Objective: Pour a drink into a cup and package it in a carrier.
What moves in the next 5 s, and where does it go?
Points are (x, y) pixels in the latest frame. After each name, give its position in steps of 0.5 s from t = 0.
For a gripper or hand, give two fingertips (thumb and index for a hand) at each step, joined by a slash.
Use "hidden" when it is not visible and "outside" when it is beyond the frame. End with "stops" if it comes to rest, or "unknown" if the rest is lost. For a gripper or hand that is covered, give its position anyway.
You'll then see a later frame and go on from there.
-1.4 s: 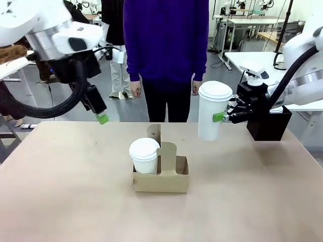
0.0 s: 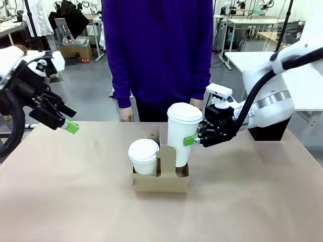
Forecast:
white lidded paper cup: (182, 134) (180, 142) (179, 149) (178, 155) (177, 158) stops
hand on the left: (132, 122)/(129, 124) (132, 125)/(128, 127) (133, 125)/(129, 128) (138, 122)/(135, 124) (144, 121)/(140, 122) (144, 121)/(141, 122) (144, 121)/(141, 123) (144, 121)/(140, 123) (145, 118)/(142, 121) (150, 107)/(149, 111) (155, 96)/(156, 101)
hand on the right: (191, 111)/(194, 115) (194, 116)/(195, 119) (197, 119)/(198, 122) (202, 120)/(203, 123) (206, 119)/(208, 122) (207, 120)/(209, 122) (206, 120)/(208, 122) (206, 120)/(206, 122) (205, 119)/(204, 121) stops
robot's left gripper: (77, 132)/(75, 116) (71, 130)/(73, 113) (66, 140)/(69, 123) stops
robot's right gripper: (170, 128)/(184, 140) (169, 138)/(181, 150) (167, 144)/(178, 157) (167, 152)/(178, 164) (168, 152)/(180, 167) (176, 144)/(188, 160) (200, 133)/(211, 147) (247, 124)/(255, 133) (272, 123)/(276, 132) stops

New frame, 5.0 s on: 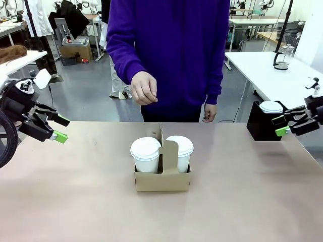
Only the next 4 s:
white lidded paper cup: (177, 159) (178, 153) (188, 117) (218, 71) (253, 59) (291, 58) (297, 59) stops
white lidded paper cup: (147, 160) (148, 154) (165, 116) (214, 73) (258, 60) (277, 59) (287, 61) stops
brown cardboard cup carrier: (163, 166) (163, 160) (175, 123) (216, 77) (254, 63) (284, 61) (293, 62) stops
hand on the left: (155, 96)/(156, 101) (167, 131)/(162, 137) (185, 92)/(183, 97) (228, 50)/(224, 53) (266, 39)/(264, 43) (296, 40)/(297, 44) (306, 41)/(308, 45) (297, 49)/(298, 53) (237, 89)/(233, 90)
hand on the right: (206, 118)/(203, 121) (198, 103)/(196, 106) (194, 98)/(191, 100) outside outside outside outside outside outside

